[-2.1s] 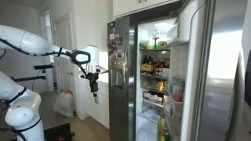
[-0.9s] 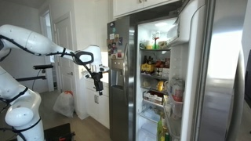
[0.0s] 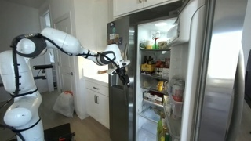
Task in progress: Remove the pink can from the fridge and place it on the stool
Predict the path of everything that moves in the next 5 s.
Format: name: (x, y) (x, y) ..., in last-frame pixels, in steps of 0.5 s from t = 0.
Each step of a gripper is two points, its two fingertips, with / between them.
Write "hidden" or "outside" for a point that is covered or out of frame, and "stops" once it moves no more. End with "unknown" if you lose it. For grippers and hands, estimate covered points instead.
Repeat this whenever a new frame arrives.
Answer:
gripper: (129, 87)/(125, 85) (143, 83)/(139, 81) (152, 80)/(148, 78) (155, 77)/(153, 75) (160, 78)/(158, 76) (163, 78)/(162, 76) (167, 81)/(166, 79) (171, 85)/(169, 82) (174, 87)/(170, 84) (176, 90)/(172, 87) (179, 93)/(175, 90)

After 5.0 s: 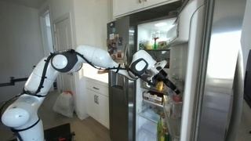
pink and white can: (178, 92) (178, 92) (178, 92) (178, 92) (179, 92) (179, 92) (180, 83) (173, 76) (161, 79) (148, 84) (140, 97)
gripper: (179, 93)/(175, 90) (180, 93)/(177, 91) (181, 92)/(176, 89) (184, 90)/(178, 88) (186, 92)/(181, 90) (185, 90)/(180, 89) (182, 79)/(178, 79) (174, 71)/(171, 72) (161, 73)/(159, 73) (149, 81)/(148, 80) (138, 90)/(139, 89)

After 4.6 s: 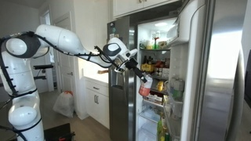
pink and white can: (146, 85) (139, 100) (132, 115) (127, 129) (123, 138) (119, 139) hidden hidden hidden hidden hidden
gripper: (146, 82)/(146, 81) (136, 92)/(138, 91) (129, 109)/(134, 107) (124, 125)/(133, 122) (117, 139)/(129, 135) outside outside outside outside outside outside

